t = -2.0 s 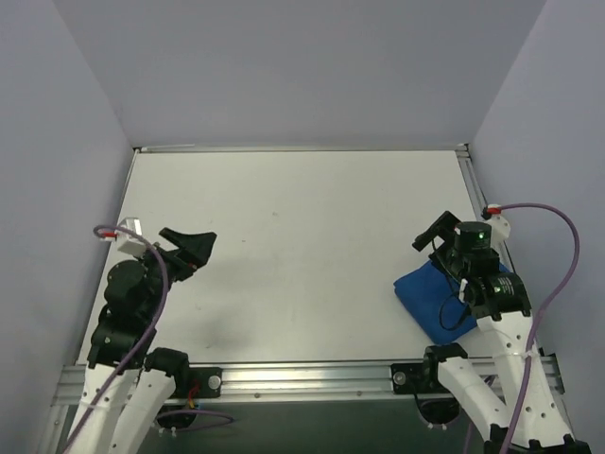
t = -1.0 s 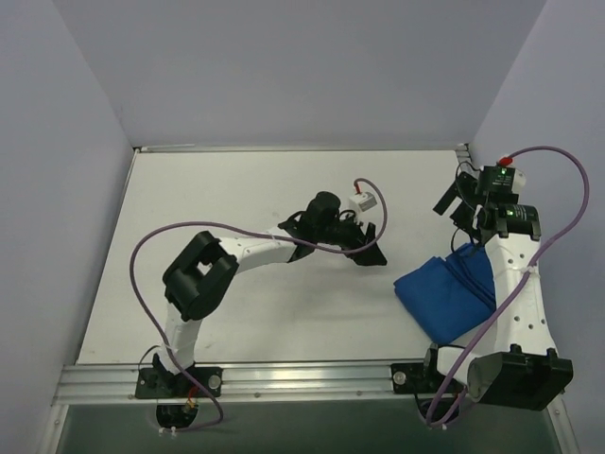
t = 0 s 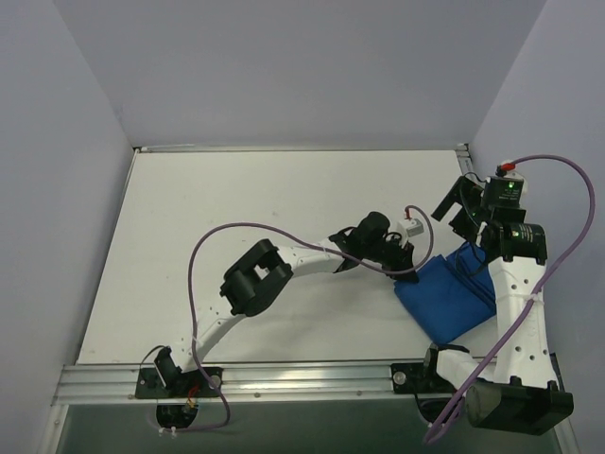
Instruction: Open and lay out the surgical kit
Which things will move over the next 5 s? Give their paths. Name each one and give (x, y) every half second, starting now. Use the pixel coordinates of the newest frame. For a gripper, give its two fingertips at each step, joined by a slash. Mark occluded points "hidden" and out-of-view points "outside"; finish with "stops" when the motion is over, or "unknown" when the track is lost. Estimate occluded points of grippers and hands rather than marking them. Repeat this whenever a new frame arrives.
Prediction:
blue surgical wrap cloth: (452, 293) (422, 280) (356, 247) (328, 244) (324, 246) (324, 239) (324, 231) (323, 228) (323, 230) stops
robot's left gripper: (416, 276)/(419, 279) (383, 262)/(384, 262) (308, 242)/(308, 242) (288, 257)/(288, 257) (290, 262)/(290, 262) (296, 268)/(296, 268) (295, 267)/(295, 267) (293, 268)/(306, 268) (293, 263)/(310, 263) (290, 264)/(307, 263) (280, 250)/(298, 248)
robot's right gripper: (435, 210)/(464, 230) (427, 213)/(455, 232) (394, 222)/(420, 238) (365, 227)/(388, 241) (345, 221)/(358, 231) (332, 197)/(342, 206) (323, 172)/(339, 184) (329, 164)/(351, 172) (329, 225)/(351, 231) (334, 234)/(358, 238) (338, 240)/(345, 241)

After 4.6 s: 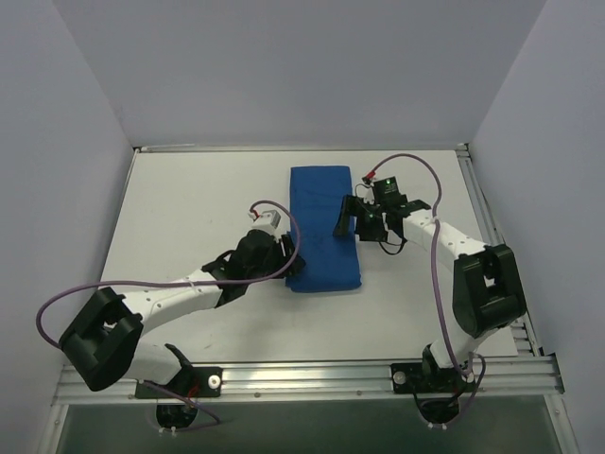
blue surgical wrap cloth: (323, 230) (322, 235) (322, 239) (320, 262) stops
robot's left gripper: (288, 263)/(305, 262) (276, 246)/(295, 245) (270, 244)/(288, 242) (267, 246)/(285, 244) (249, 261)/(267, 256) (276, 273)/(298, 266) (277, 270)/(293, 264) (236, 269)/(251, 259) (221, 282)/(237, 269) stops
robot's right gripper: (333, 235)/(357, 239) (340, 240)/(342, 240) (330, 268)/(332, 267) (336, 289)/(361, 291) (302, 271)/(324, 269) (320, 251)/(346, 253) (320, 258)/(342, 259) (294, 275)/(312, 274) (284, 282)/(301, 281) (288, 291)/(300, 291) (292, 295)/(302, 294)

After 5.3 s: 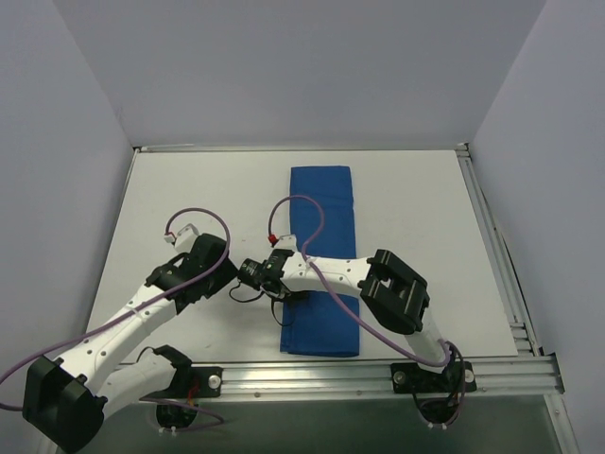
robot's right gripper: (290, 295)/(302, 294) (292, 297)/(300, 296) (300, 295)/(300, 295) (320, 285)/(320, 285) (340, 276)/(340, 276) (311, 284)/(311, 284) (278, 303)/(296, 301) (283, 324)/(294, 322) (287, 327)/(298, 325) (290, 328)/(294, 327) (295, 326)/(296, 325)

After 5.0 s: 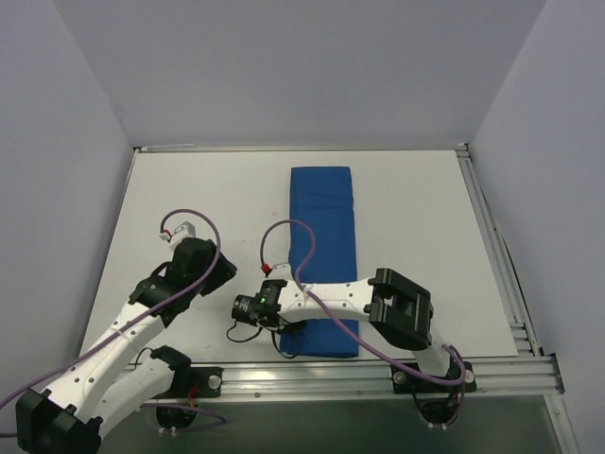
blue surgical wrap cloth: (320, 263) (320, 263) (319, 264) (319, 264) (319, 264) (326, 266) (342, 265) (360, 261) (370, 262) stops
robot's left gripper: (219, 278)/(235, 267) (219, 277)/(235, 267) (219, 278)/(235, 267) (220, 278)/(236, 267) (220, 278)/(236, 267) (229, 276)/(244, 269) (237, 274)/(251, 268) (238, 274)/(251, 268) (242, 275)/(256, 269) (240, 275)/(254, 269) (235, 273)/(250, 266)
robot's right gripper: (294, 326)/(296, 326) (302, 314)/(303, 314) (289, 321)/(291, 321) (287, 322)/(291, 322) (291, 322)/(291, 322) (361, 295)/(362, 295) (416, 293)/(416, 293) (438, 296)/(438, 297) (447, 293)/(452, 297) (340, 255)/(369, 255) (307, 317)/(329, 313)

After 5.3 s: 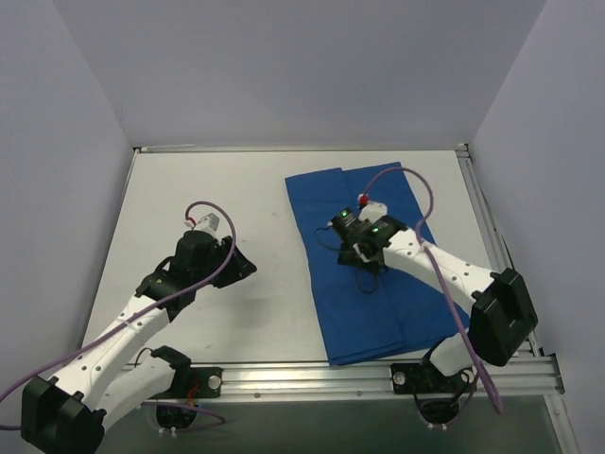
blue surgical wrap cloth: (372, 263) (372, 263) (368, 261) (341, 247) (316, 238) (311, 236) stops
robot's left gripper: (243, 272)/(256, 266) (251, 271)/(263, 267) (250, 267)/(262, 263) (250, 270)/(263, 265) (242, 297)/(260, 287) (228, 303)/(243, 294) (237, 303)/(247, 297) (237, 305)/(248, 298) (237, 311)/(250, 301) (248, 305)/(250, 304) (236, 303)/(242, 299)
robot's right gripper: (348, 263)/(360, 266) (402, 264)/(402, 264) (398, 278)/(398, 278) (362, 268)/(362, 268) (330, 258)/(330, 258) stops

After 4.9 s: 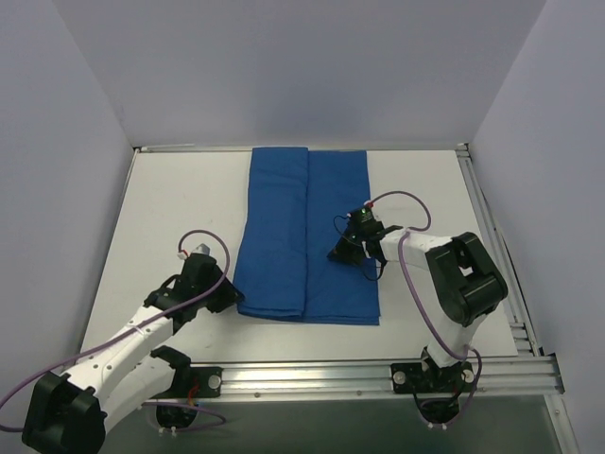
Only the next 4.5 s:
blue surgical wrap cloth: (308, 237) (308, 237) (307, 237) (304, 238) (293, 242) (288, 248) (296, 259) stops
metal tray with surgical instruments: hidden hidden hidden hidden (277, 226) (277, 236) (287, 238) stops
robot's left gripper: (239, 298)/(243, 296) (238, 307)/(240, 305) (231, 277)/(231, 277) (216, 254)/(216, 254) (170, 259)/(170, 259) (132, 283)/(139, 276) (144, 278)/(167, 254) (204, 201)/(231, 189) (220, 180)/(245, 177) (219, 184)/(240, 180)
robot's right gripper: (330, 258)/(330, 258) (330, 258)/(330, 258) (335, 256)/(335, 256) (336, 255)/(336, 255) (339, 252)/(339, 252) (346, 251)/(346, 251) (361, 245)/(361, 245) (337, 185)/(337, 185) (334, 181)/(334, 181) (331, 185)/(331, 185)

